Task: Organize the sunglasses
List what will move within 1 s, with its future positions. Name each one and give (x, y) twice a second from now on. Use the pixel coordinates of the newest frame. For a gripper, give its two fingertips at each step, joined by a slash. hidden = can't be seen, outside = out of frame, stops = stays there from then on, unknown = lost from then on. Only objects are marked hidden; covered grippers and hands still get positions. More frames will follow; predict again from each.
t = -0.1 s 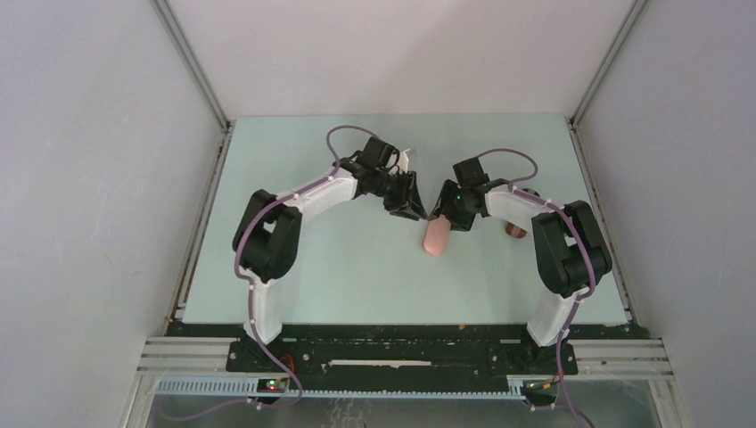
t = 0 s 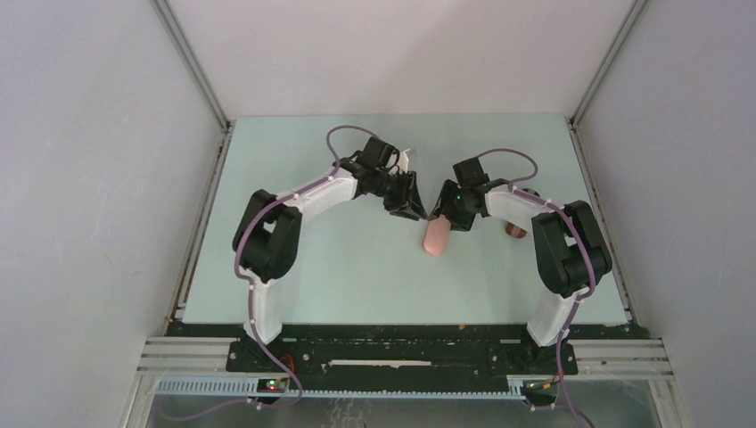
pink glasses case: (437, 234) (462, 213) (483, 196)
robot's left gripper: (420, 219)/(427, 218) (393, 237)/(400, 235) (388, 228)/(395, 226)
robot's right gripper: (433, 219)/(450, 227) (476, 203)/(493, 212) (486, 167)/(513, 181)

